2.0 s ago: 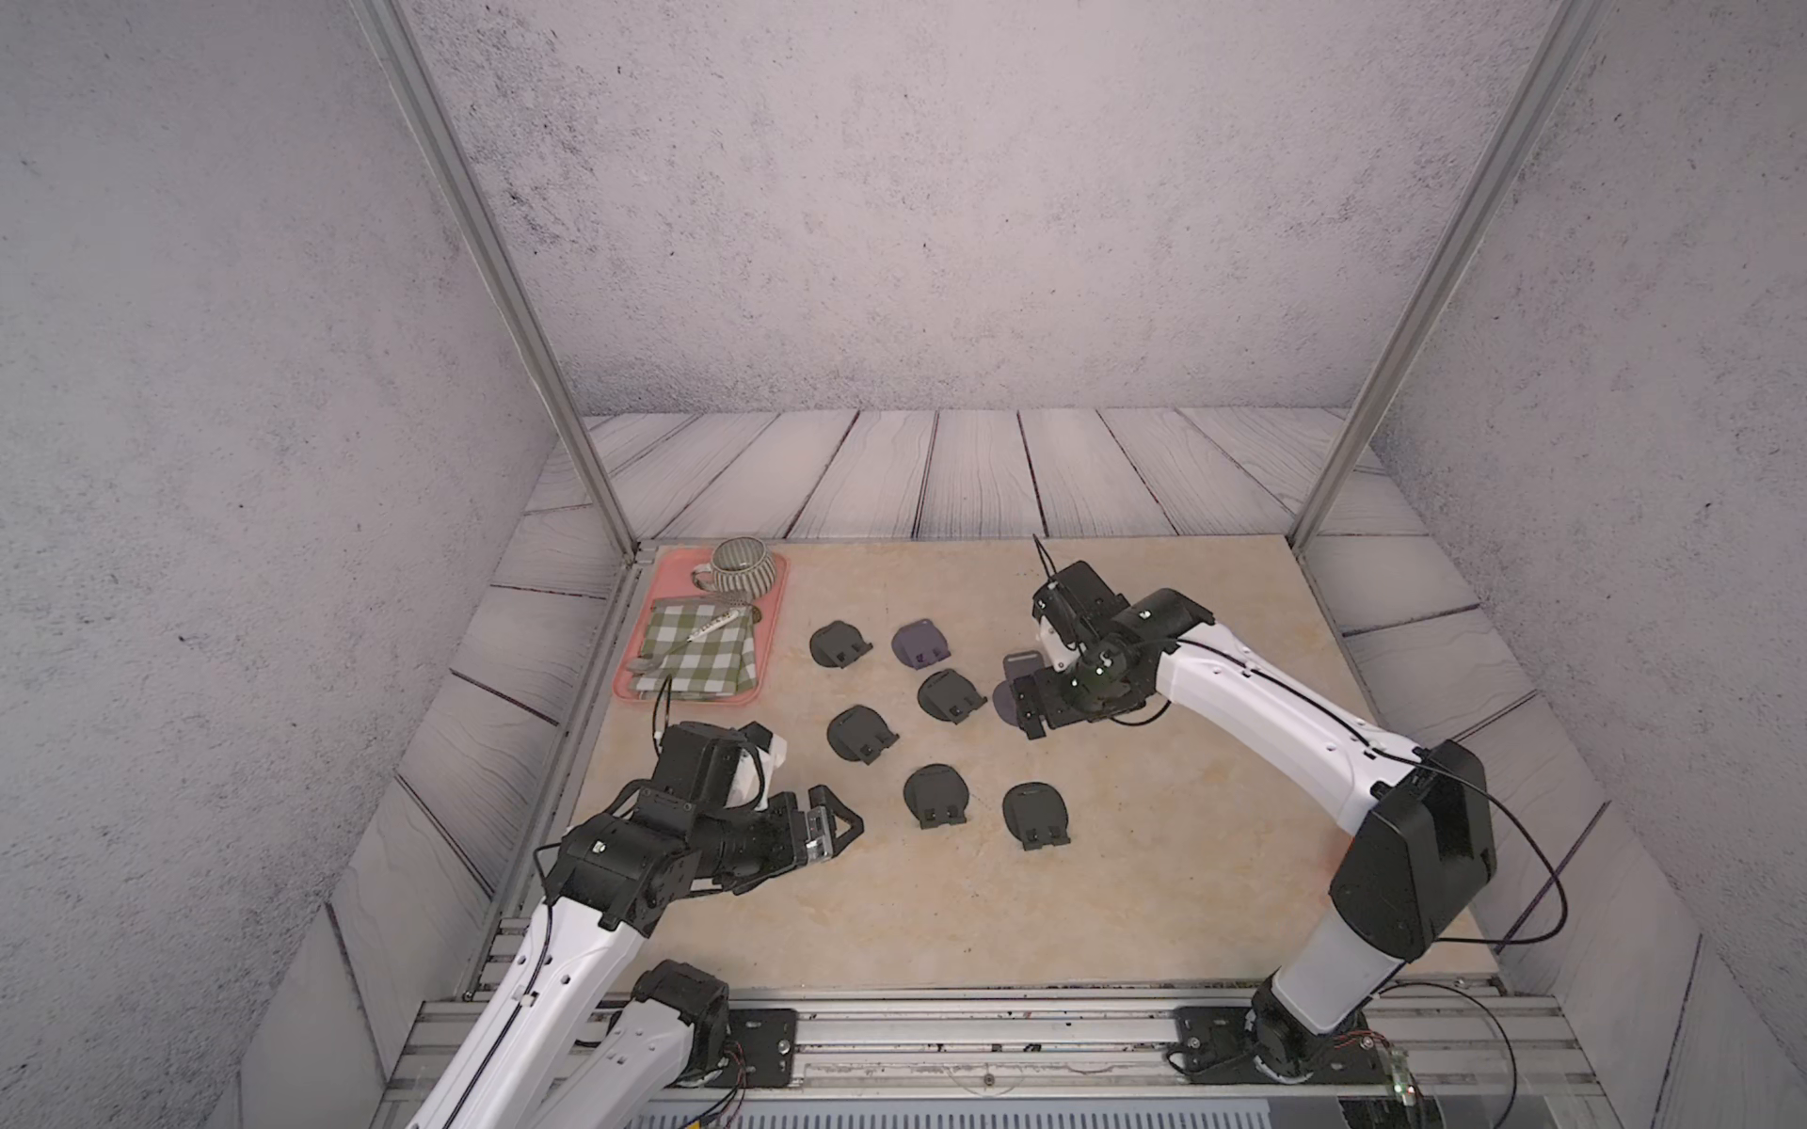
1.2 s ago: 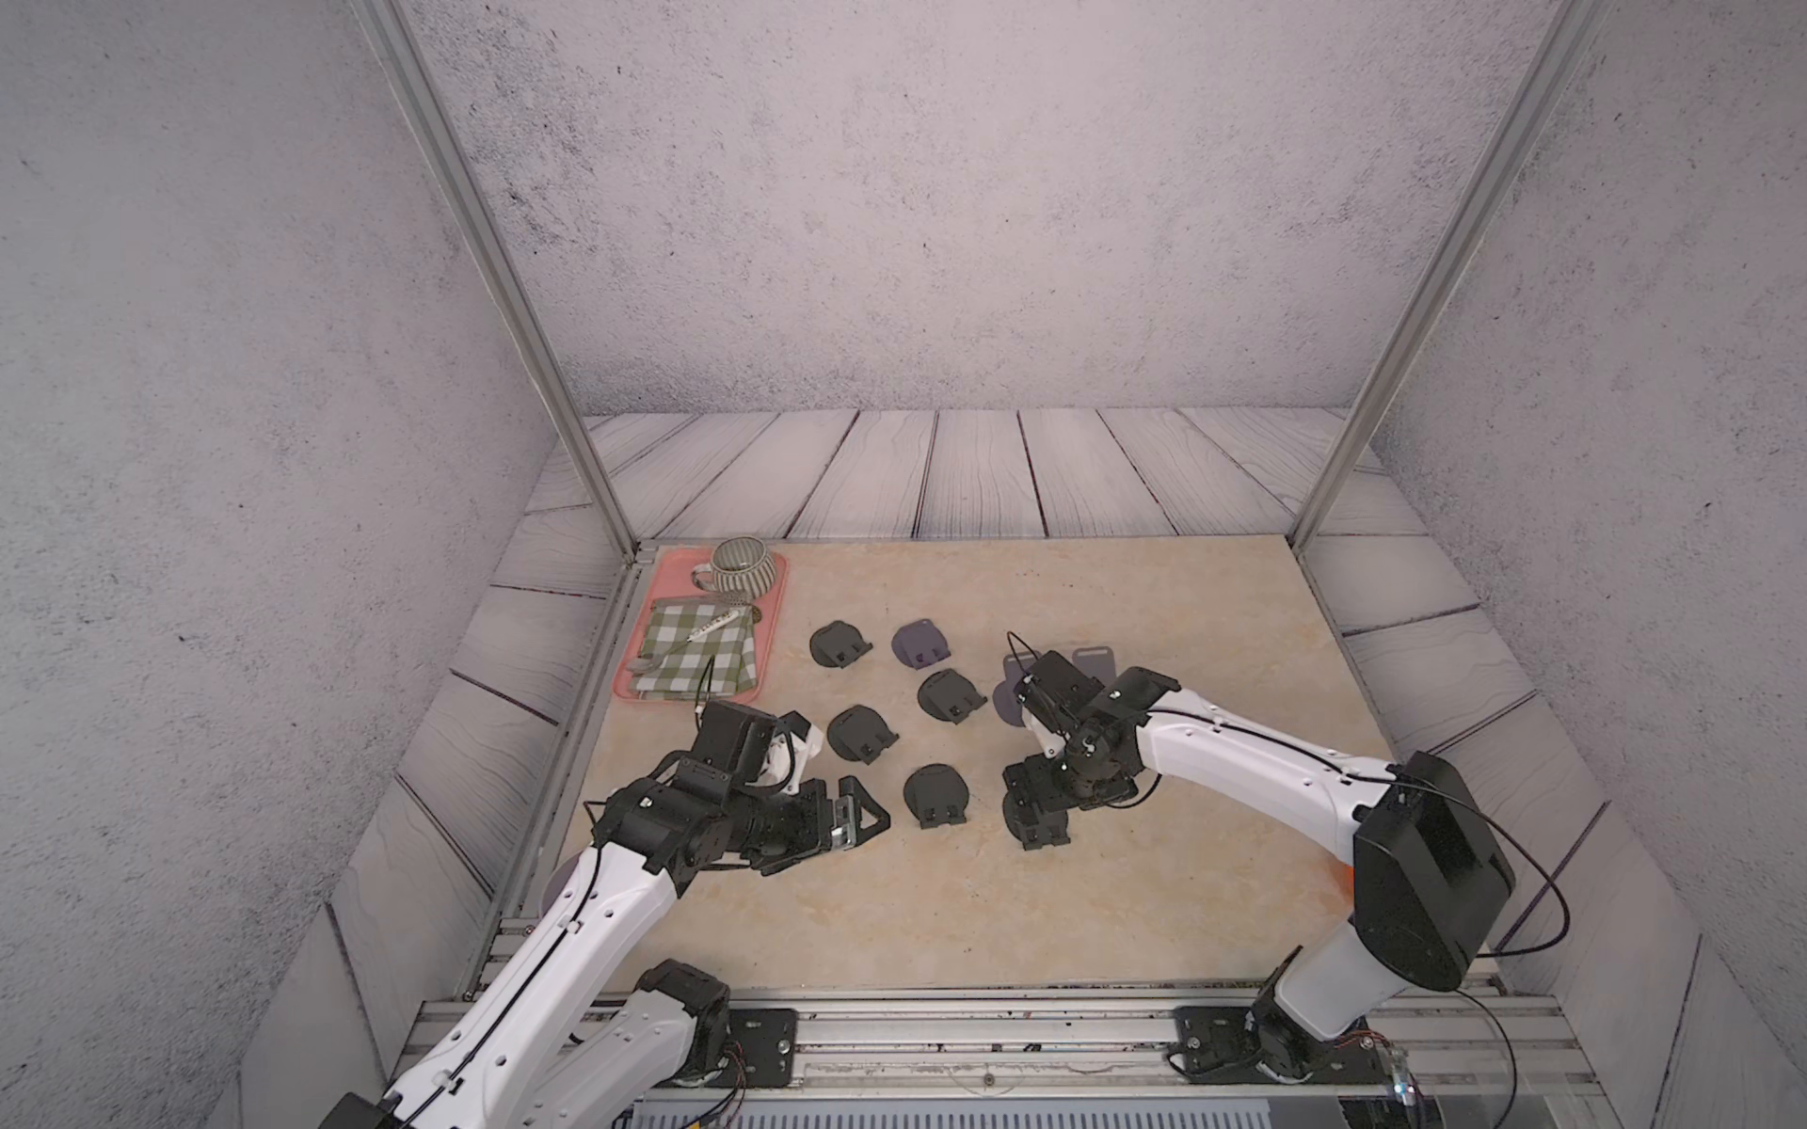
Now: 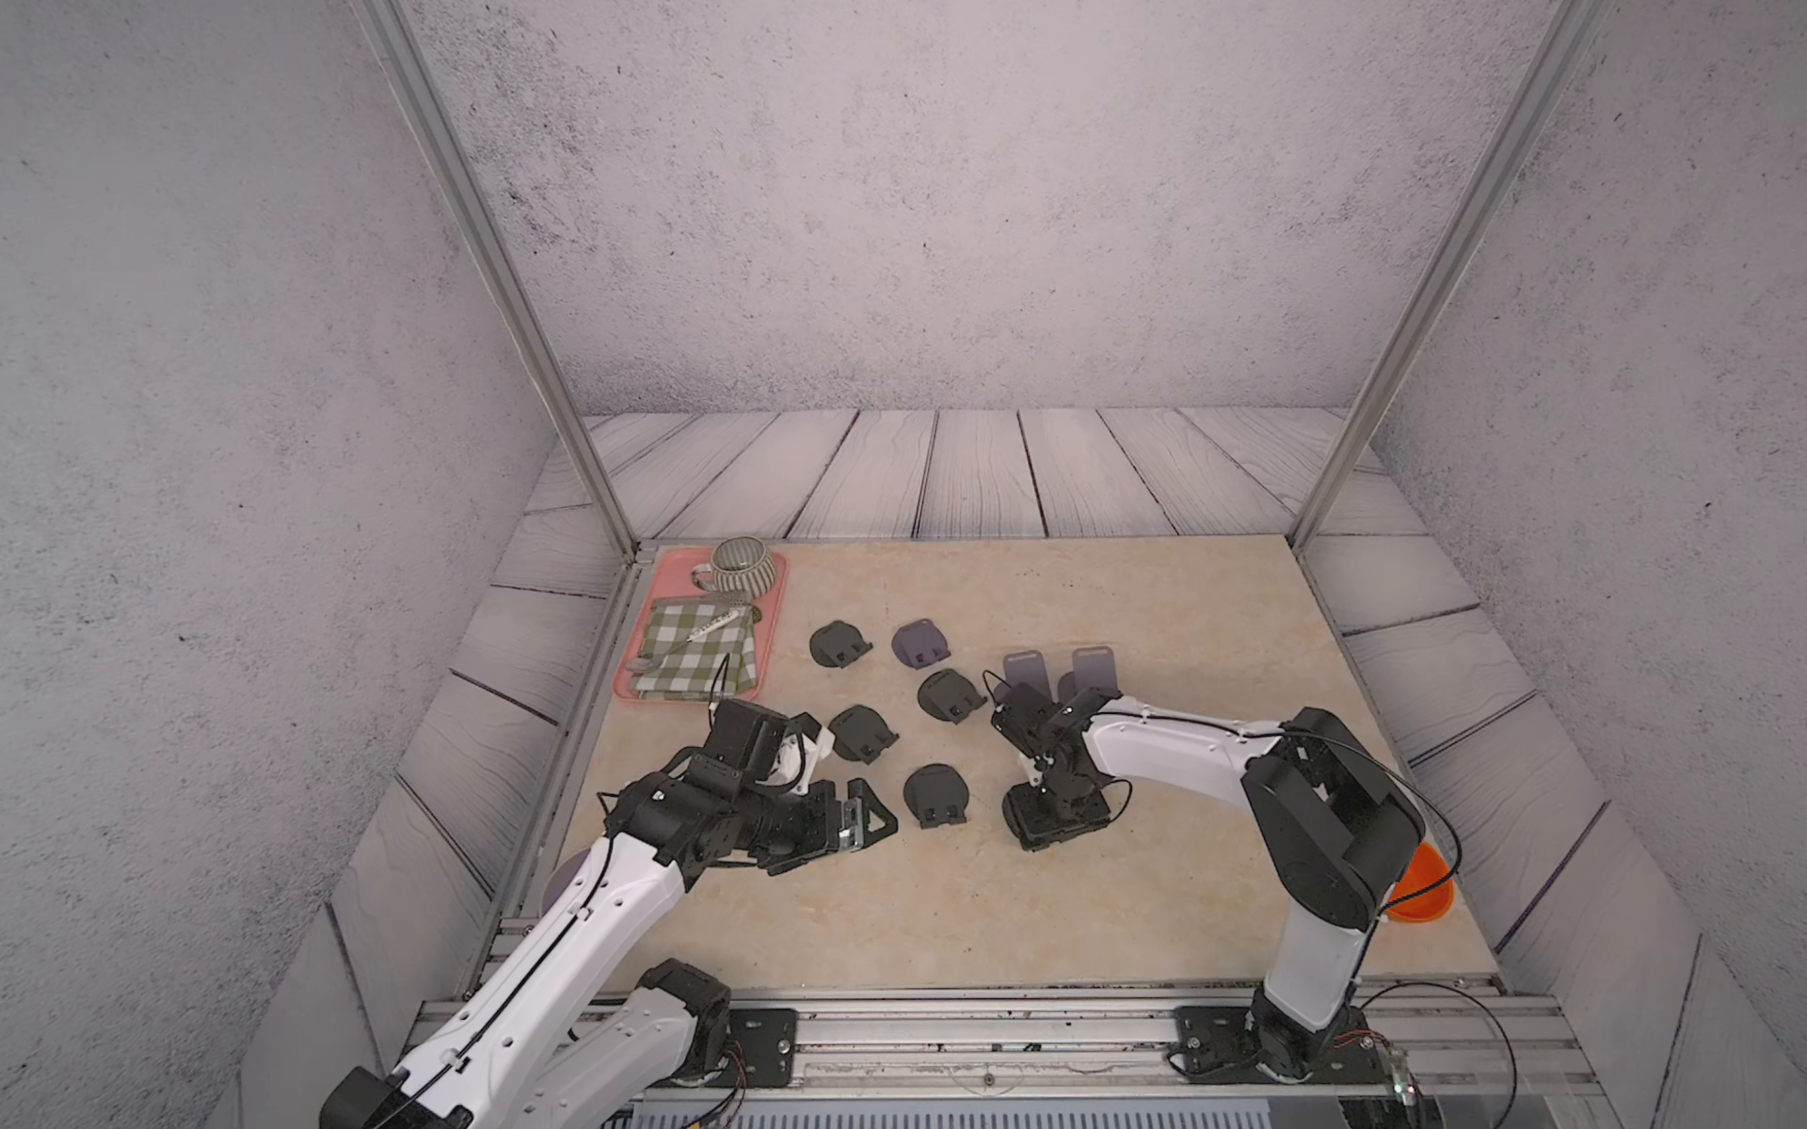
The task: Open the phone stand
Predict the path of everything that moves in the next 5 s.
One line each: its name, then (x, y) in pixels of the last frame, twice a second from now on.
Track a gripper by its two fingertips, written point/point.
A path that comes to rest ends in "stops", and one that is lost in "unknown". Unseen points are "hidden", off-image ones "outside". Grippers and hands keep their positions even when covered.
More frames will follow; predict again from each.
dark grey folding phone stand: (1036, 816) (1029, 804) (1015, 775) (996, 747) (982, 734) (982, 734) (979, 737) (977, 739) (967, 748) (955, 763) (950, 778)
robot's left gripper: (834, 846)/(895, 826) (837, 841)/(899, 820) (864, 809)/(916, 787) (908, 772)/(937, 756) (931, 757)/(956, 742) (936, 751)/(962, 736) (944, 746)/(965, 733) (968, 729)/(968, 728) (942, 749)/(943, 749) (929, 755)/(929, 755) (918, 787)/(918, 787)
robot's right gripper: (1025, 846)/(1069, 833) (1023, 839)/(1065, 827) (1011, 803)/(1053, 793) (991, 778)/(1033, 768) (982, 766)/(1023, 757) (982, 766)/(1023, 757) (968, 766)/(1008, 757) (973, 759)/(1013, 750) (967, 775)/(1005, 763) (959, 785)/(1005, 768) (948, 777)/(1004, 754)

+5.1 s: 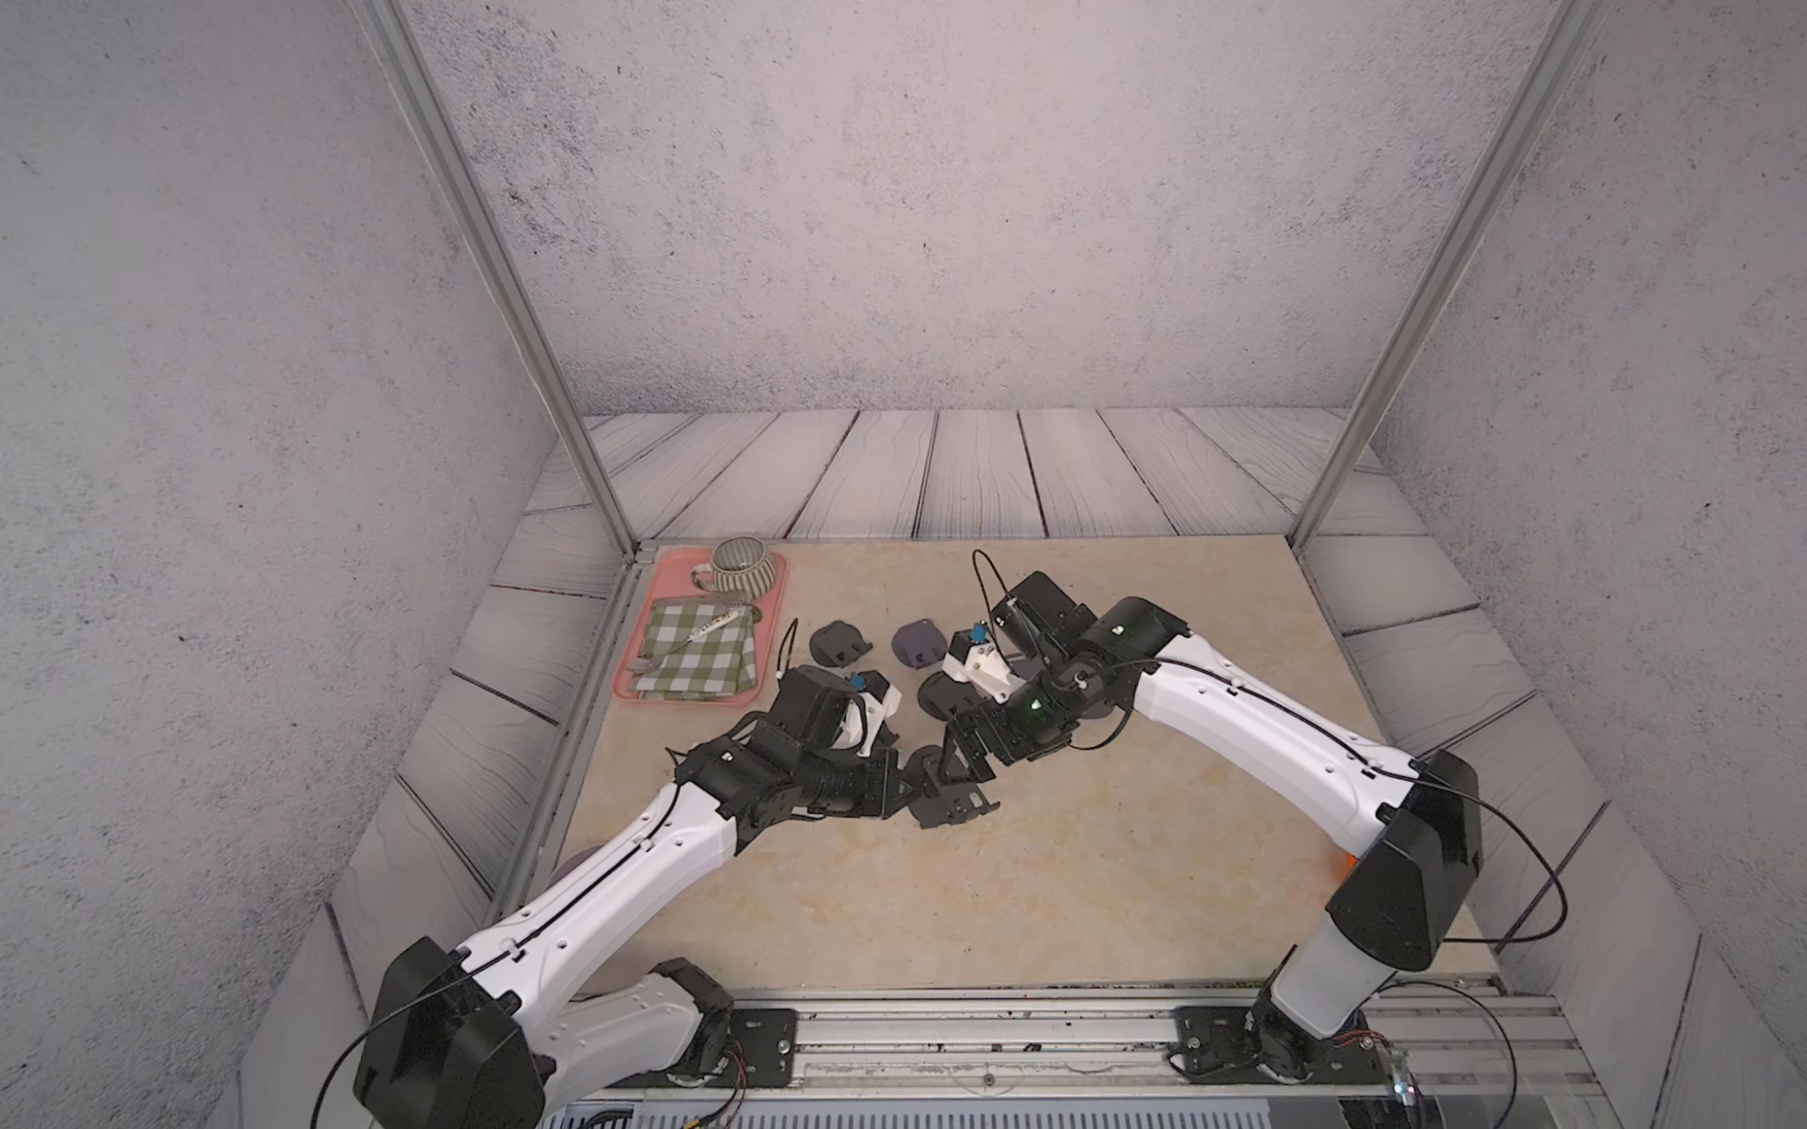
dark grey folding phone stand: (949, 782) (952, 785) (949, 784) (952, 782) (957, 777) (977, 759) (966, 749) stops
robot's left gripper: (919, 789)/(920, 789) (921, 790)/(922, 790) (920, 791)/(921, 791) (921, 786)/(922, 786) (921, 783)/(921, 783) (944, 764)/(944, 764) (967, 757)/(967, 757) (932, 764)/(933, 764) stops
robot's right gripper: (942, 778)/(998, 756) (922, 766)/(978, 747) (922, 764)/(958, 752) (917, 762)/(954, 751) (922, 757)/(954, 747) (944, 733)/(980, 721) (974, 719)/(1012, 706) (1005, 726)/(1049, 710) (961, 759)/(1022, 739) (935, 742)/(994, 725) (931, 729)/(968, 719)

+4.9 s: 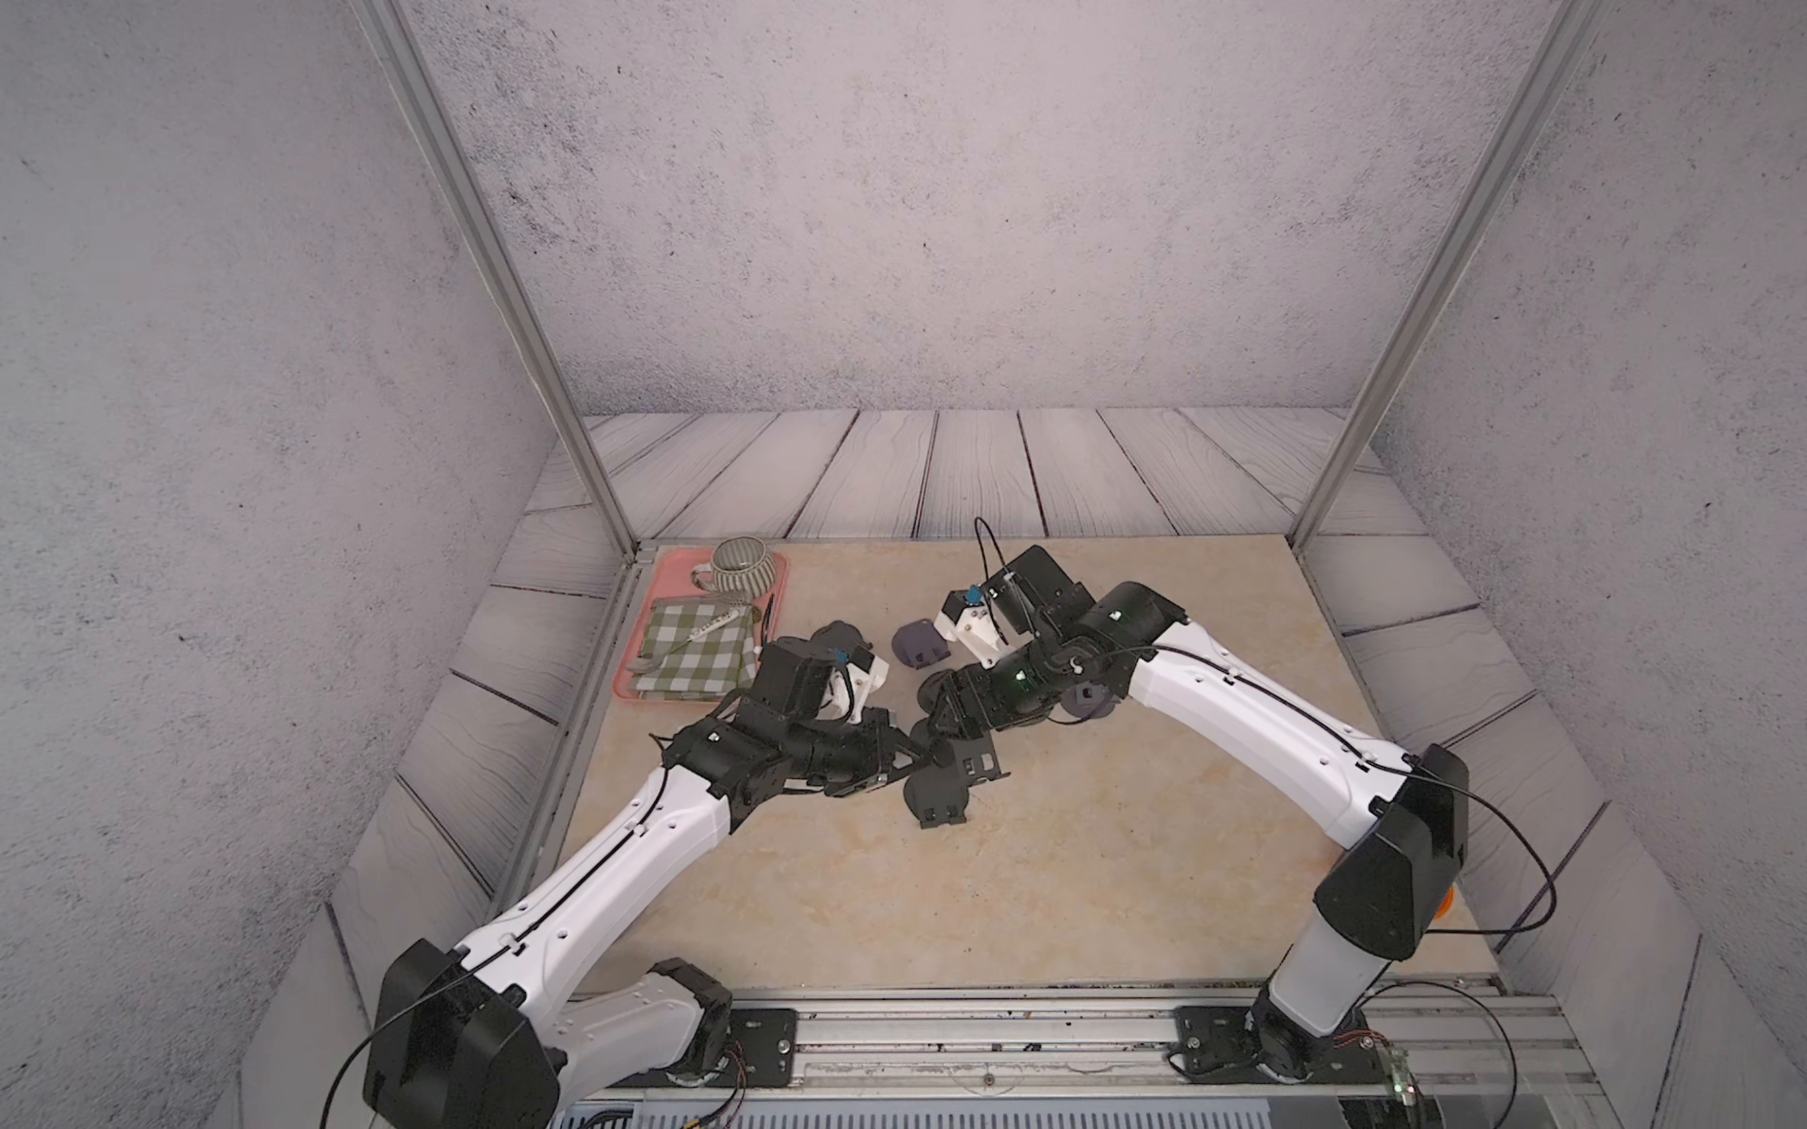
dark grey folding phone stand: (960, 748) (964, 747) (969, 746) (974, 745) (957, 733) (949, 731) (943, 737) (960, 734) (1031, 742) (1085, 741) (1100, 750)
robot's left gripper: (928, 759)/(929, 759) (929, 746)/(930, 745) (944, 743)/(945, 743) (947, 745)/(948, 745) (923, 743)/(923, 742) (926, 741)/(926, 740) (922, 747)/(923, 746) (886, 789)/(927, 742) (855, 825)/(906, 786) (849, 839)/(901, 804) (849, 840)/(902, 806)
robot's right gripper: (930, 730)/(969, 719) (936, 712)/(973, 702) (957, 702)/(998, 690) (963, 701)/(1004, 689) (952, 720)/(1018, 699) (930, 738)/(994, 718) (934, 723)/(973, 710) (951, 719)/(992, 704) (1018, 731)/(1062, 718) (1074, 729)/(1118, 722) (1087, 741)/(1130, 735)

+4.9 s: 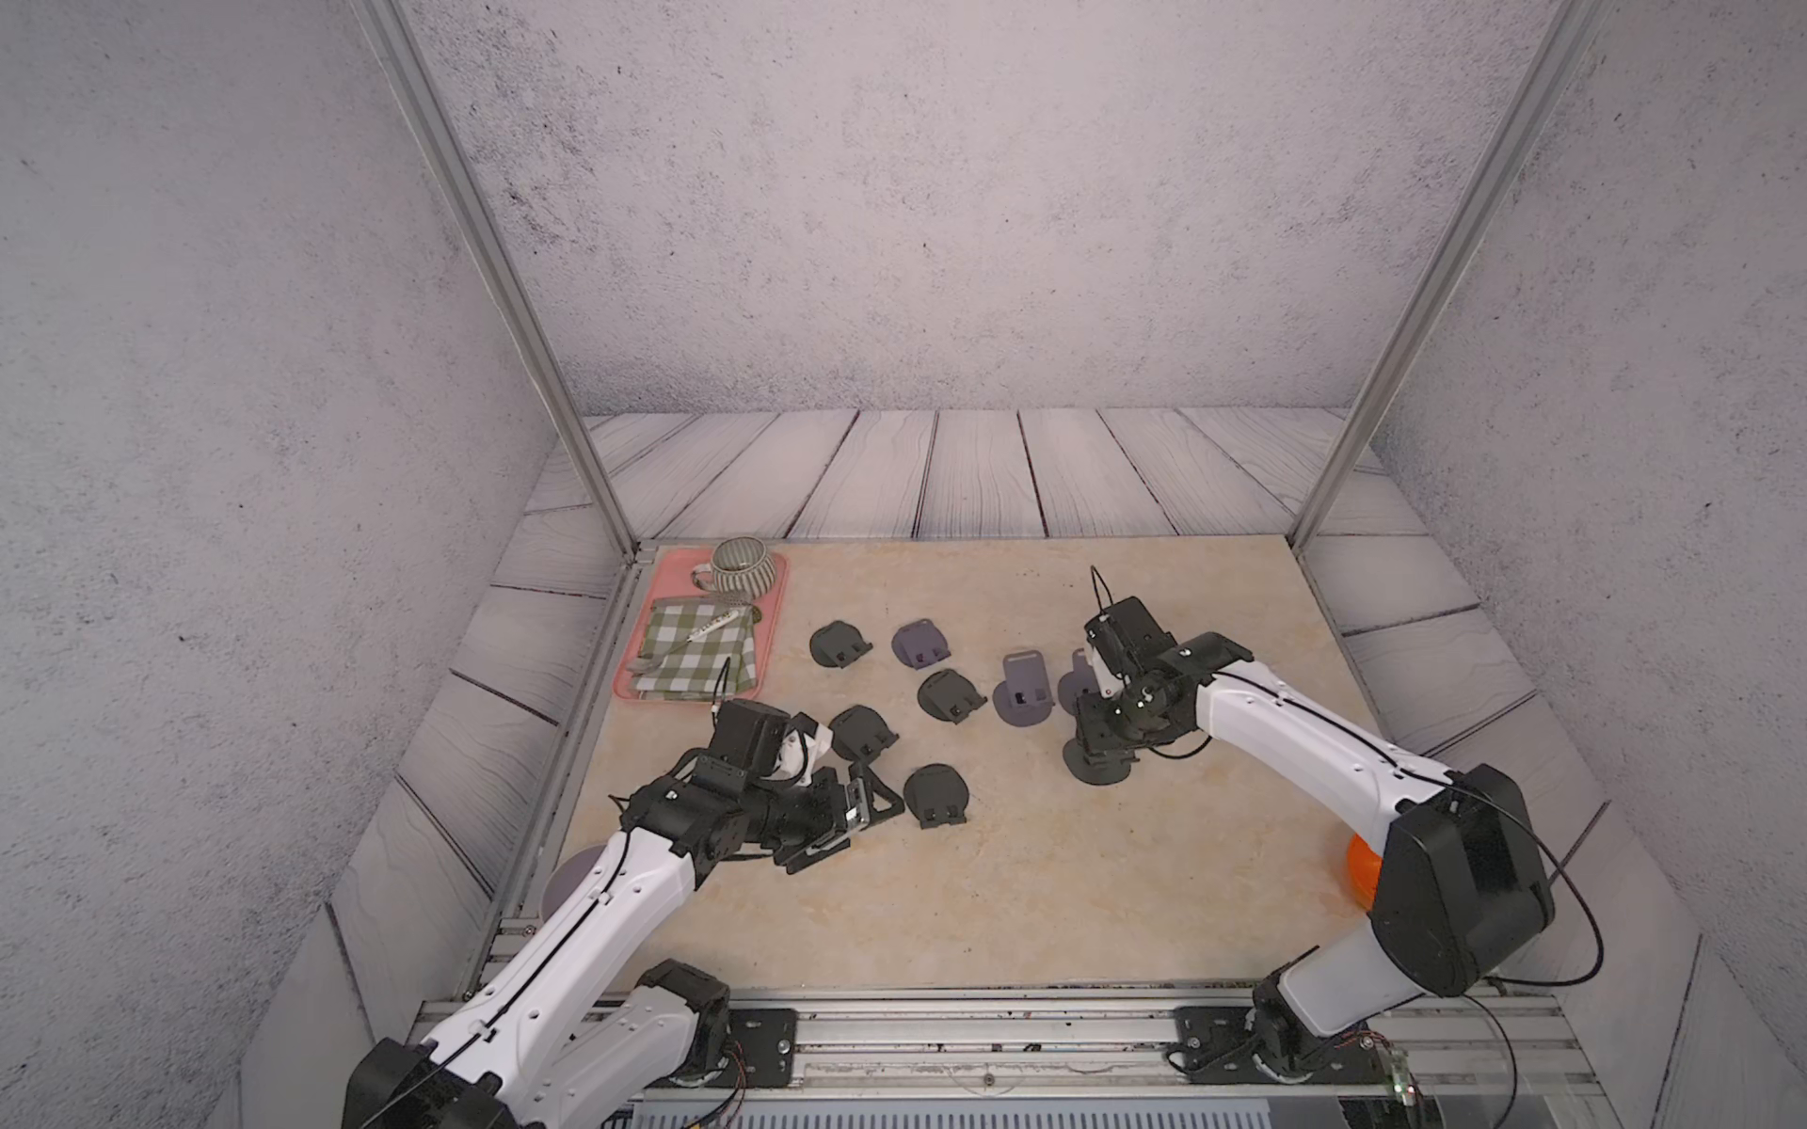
robot's left gripper: (849, 840)/(902, 806) (849, 841)/(903, 807) (848, 844)/(902, 810) (848, 844)/(901, 810) (826, 853)/(884, 823) (784, 876)/(849, 852) (753, 916)/(820, 890) (732, 947)/(801, 918) (727, 958)/(797, 927) (728, 957)/(797, 927) (765, 910)/(830, 880)
robot's right gripper: (1084, 737)/(1128, 731) (1094, 748)/(1137, 743) (1085, 751)/(1150, 742) (1089, 723)/(1162, 718) (1034, 706)/(1110, 702) (954, 755)/(1029, 741) (924, 796)/(996, 777) (913, 821)/(982, 800) (917, 823)/(969, 807) (921, 822)/(963, 809) (930, 807)/(973, 793)

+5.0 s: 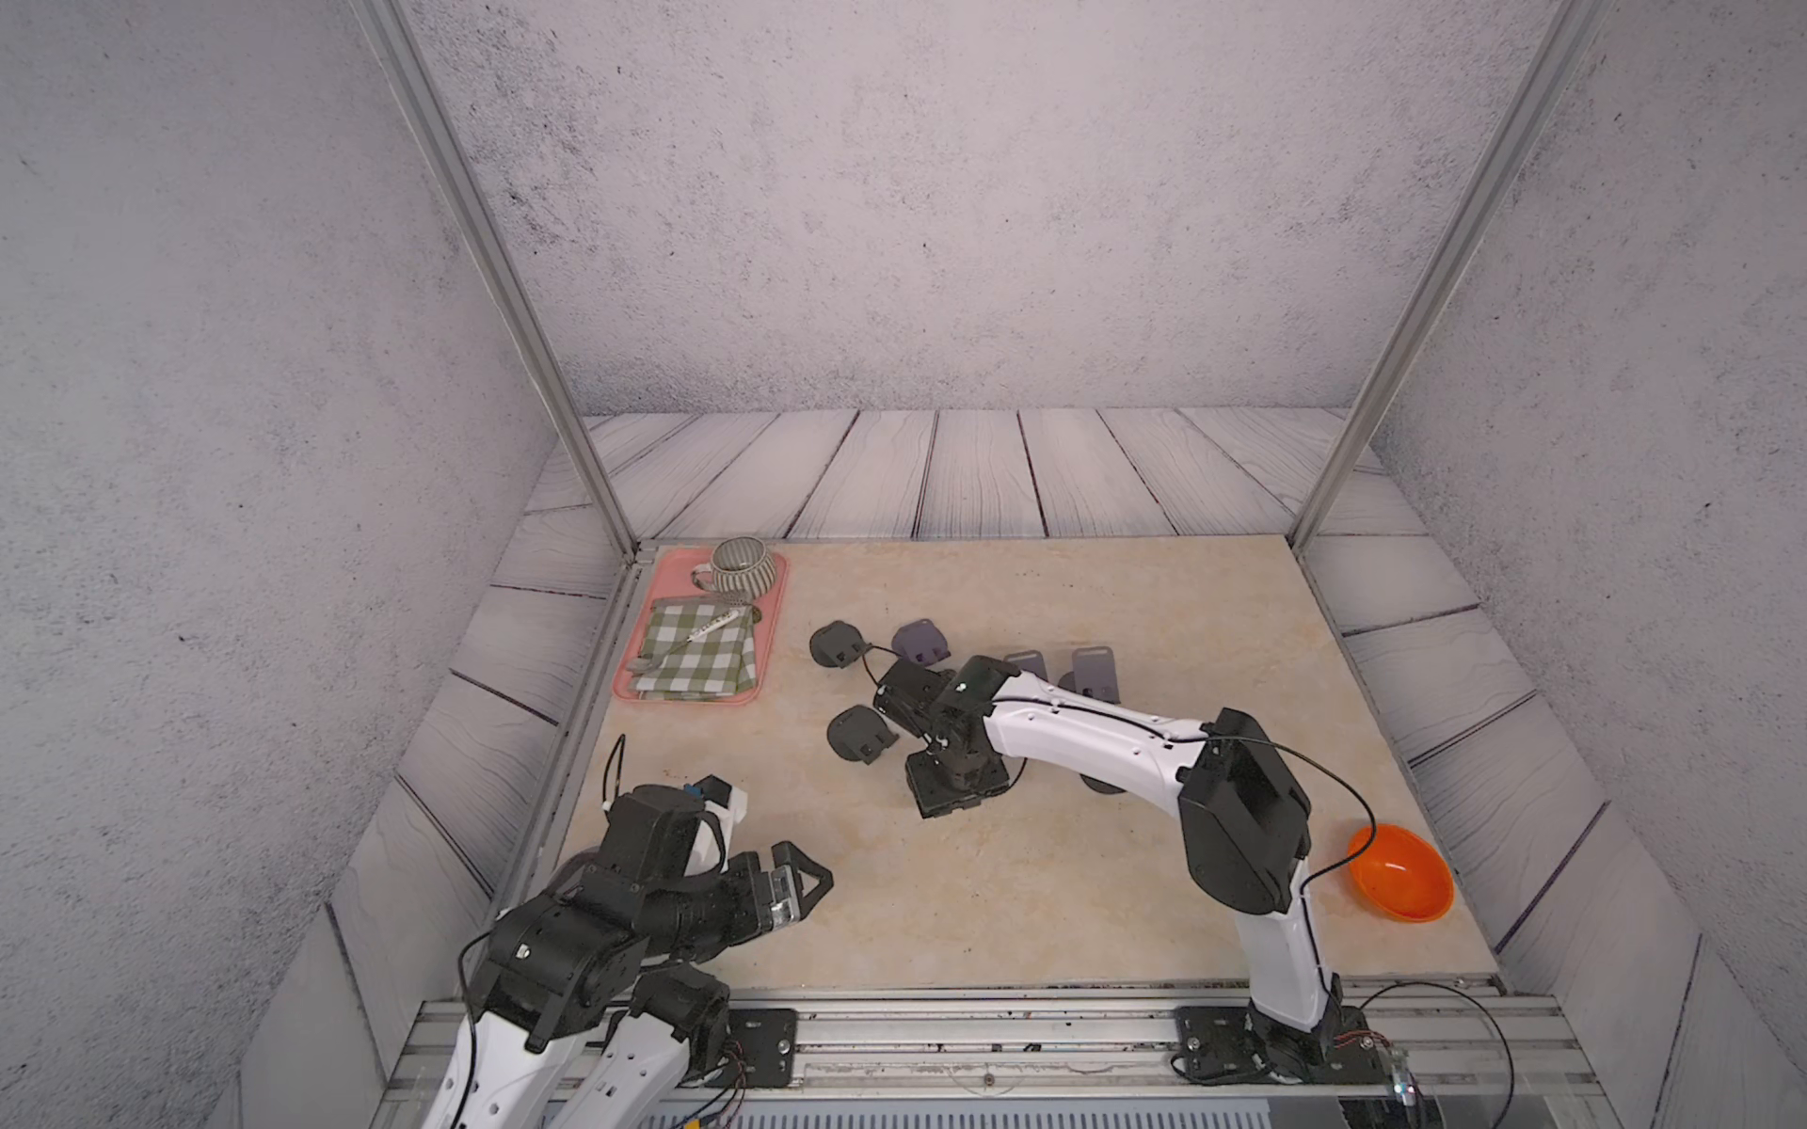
robot's left gripper: (765, 910)/(830, 880) (821, 845)/(876, 817) (868, 800)/(906, 774) (882, 789)/(917, 762) (890, 784)/(924, 759) (893, 785)/(927, 761) (895, 789)/(926, 766) (918, 777)/(939, 760) (931, 768)/(932, 768) (911, 780)/(912, 780) (900, 774)/(901, 774)

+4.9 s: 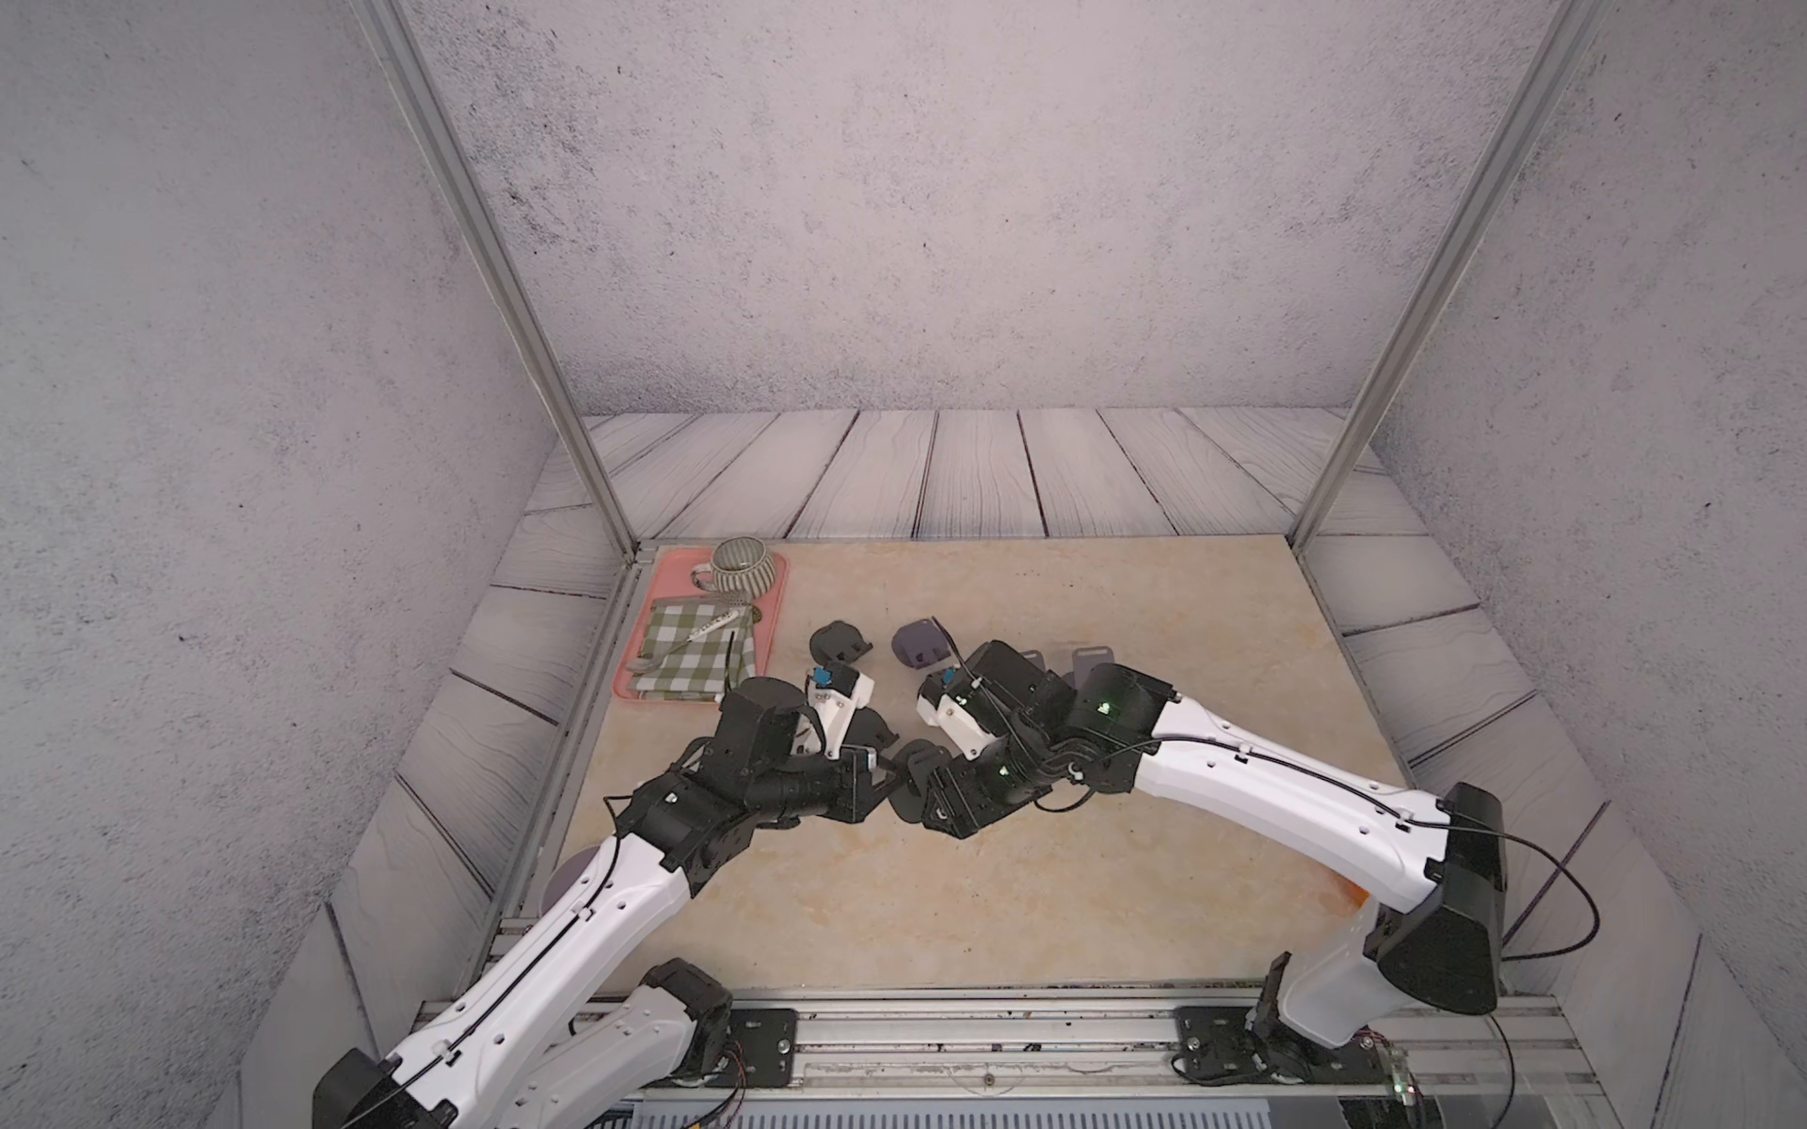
dark grey folding phone stand: (915, 782) (895, 796) (906, 813) (912, 821) (912, 820) (918, 810) (932, 790) (946, 768) (952, 766) (945, 769) (934, 773)
robot's left gripper: (900, 773)/(901, 773) (874, 785)/(875, 785) (882, 807)/(882, 807) (884, 808)/(884, 808) (883, 808)/(883, 808) (882, 801)/(883, 801) (899, 779)/(900, 779) (911, 759)/(912, 759) (924, 757)/(924, 756) (894, 770)/(894, 769) (905, 770)/(905, 770)
robot's right gripper: (929, 819)/(970, 798) (924, 837)/(989, 801) (906, 827)/(971, 792) (884, 817)/(948, 787) (873, 812)/(924, 791) (883, 798)/(923, 783) (901, 773)/(943, 755) (920, 739)/(964, 721) (945, 735)/(989, 716) (944, 738)/(1020, 707) (922, 750)/(993, 724)

